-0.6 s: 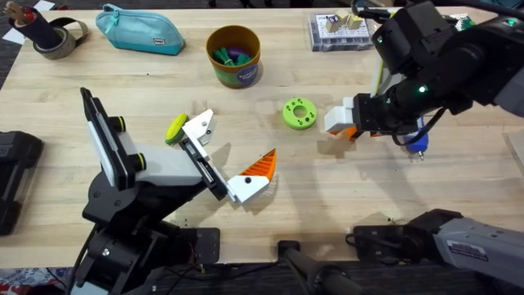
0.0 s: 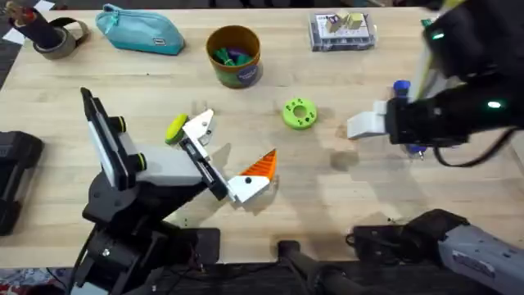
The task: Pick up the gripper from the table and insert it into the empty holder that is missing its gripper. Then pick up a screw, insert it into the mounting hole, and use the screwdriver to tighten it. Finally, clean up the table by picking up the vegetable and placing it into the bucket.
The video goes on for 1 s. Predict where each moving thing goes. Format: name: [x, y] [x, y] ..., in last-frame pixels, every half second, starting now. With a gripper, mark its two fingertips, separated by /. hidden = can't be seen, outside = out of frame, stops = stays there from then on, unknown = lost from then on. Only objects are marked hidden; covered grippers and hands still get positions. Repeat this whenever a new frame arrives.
right gripper: [358, 132]/[398, 134] [358, 128]/[398, 131] [346, 124]/[385, 128]

